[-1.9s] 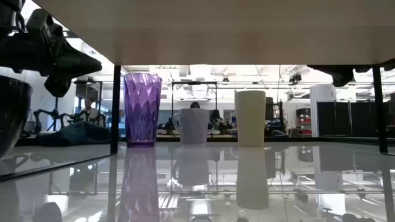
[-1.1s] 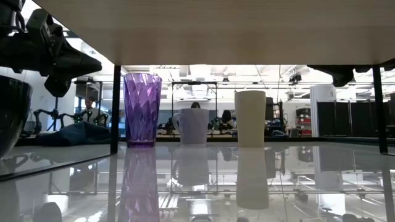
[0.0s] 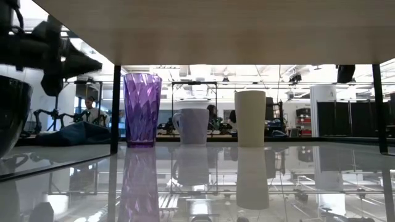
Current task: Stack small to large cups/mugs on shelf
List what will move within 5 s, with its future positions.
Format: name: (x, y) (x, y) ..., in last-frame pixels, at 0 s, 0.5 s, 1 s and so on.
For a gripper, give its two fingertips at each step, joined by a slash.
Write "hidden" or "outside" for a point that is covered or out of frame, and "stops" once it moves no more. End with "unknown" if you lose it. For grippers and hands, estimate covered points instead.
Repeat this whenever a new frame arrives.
purple faceted tumbler: (142, 110) (142, 110) (142, 110) (142, 110) (142, 110) (142, 110) (142, 110) (142, 110) (142, 110) (141, 105) (139, 99)
left gripper: (101, 68)/(102, 64) outside outside outside outside outside outside outside (137, 85)/(135, 82) (136, 85)/(135, 83) (136, 78)/(135, 76)

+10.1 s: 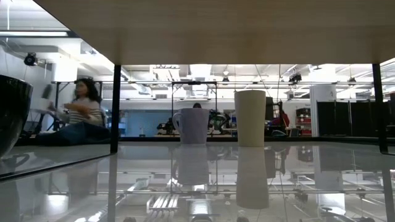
cream plastic cup: (251, 118) (251, 118) (251, 118) (251, 118) (251, 118) (250, 118) (245, 115) (224, 128) (225, 131) stops
right gripper: outside outside outside outside outside (263, 74)/(270, 76) (251, 91)/(258, 93) (249, 89)/(256, 91) (249, 111)/(255, 113) (246, 114)/(251, 117) (242, 111)/(245, 116)

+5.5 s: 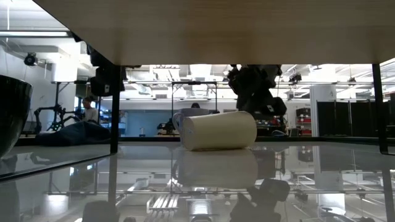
cream plastic cup: (220, 131) (210, 131) (203, 130) hidden hidden hidden hidden hidden hidden hidden hidden
left gripper: (123, 90)/(127, 80) (125, 103)/(127, 93) (129, 109)/(131, 99) (132, 106)/(135, 95) (133, 100)/(136, 89) (134, 94)/(137, 84) outside outside outside outside outside
right gripper: (238, 109)/(240, 115) (229, 108)/(233, 115) (222, 108)/(226, 114) outside outside outside outside outside outside outside outside

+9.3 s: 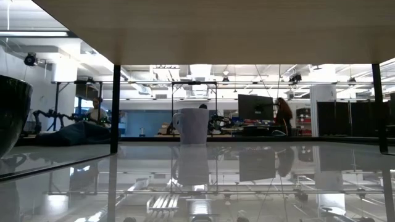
left gripper: outside outside outside outside outside outside (171, 102)/(173, 98) (170, 100)/(173, 94) (169, 97)/(173, 91) (166, 90)/(170, 84) (154, 71)/(156, 68)
right gripper: outside outside (209, 81)/(218, 87) (195, 100)/(204, 105) (208, 89)/(218, 94) (221, 79)/(232, 83) (235, 68)/(246, 72) (230, 73)/(241, 77) (226, 78)/(236, 83) (219, 87)/(230, 92) (205, 105)/(216, 110)

